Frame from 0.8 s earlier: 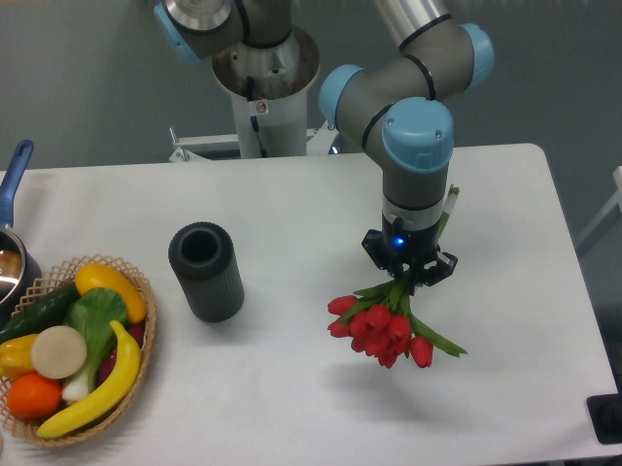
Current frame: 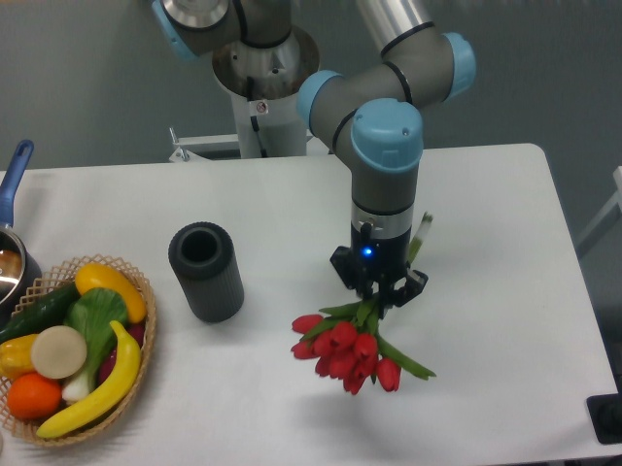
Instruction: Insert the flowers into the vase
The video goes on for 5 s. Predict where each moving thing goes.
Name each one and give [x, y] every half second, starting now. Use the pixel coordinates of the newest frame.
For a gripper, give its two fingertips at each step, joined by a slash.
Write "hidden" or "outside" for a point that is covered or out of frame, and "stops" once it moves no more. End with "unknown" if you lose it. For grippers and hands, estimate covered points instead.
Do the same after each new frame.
red tulip bouquet: [362, 332] [285, 319] [209, 306] [171, 247] [170, 174] [163, 170] [162, 184] [162, 198] [166, 214] [177, 231] [191, 238]
gripper: [378, 304]/[378, 304] [315, 350]/[315, 350] [225, 354]/[225, 354] [181, 267]/[181, 267] [180, 206]/[180, 206] [166, 203]/[166, 203] [163, 211]/[163, 211] [167, 230]/[165, 227] [169, 241]/[162, 231] [190, 258]/[168, 229] [211, 263]/[173, 215]

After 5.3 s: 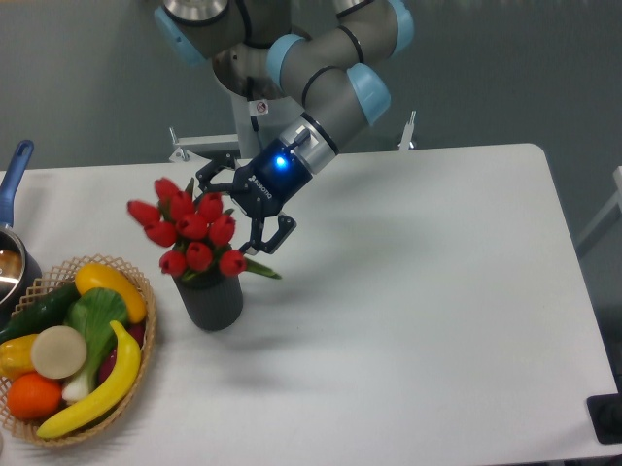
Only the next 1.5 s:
red tulip bouquet: [196, 241] [182, 243] [178, 244] [177, 244]
gripper: [232, 260]/[191, 216] [248, 259]/[205, 218] [318, 241]/[270, 216] [397, 238]/[341, 220]

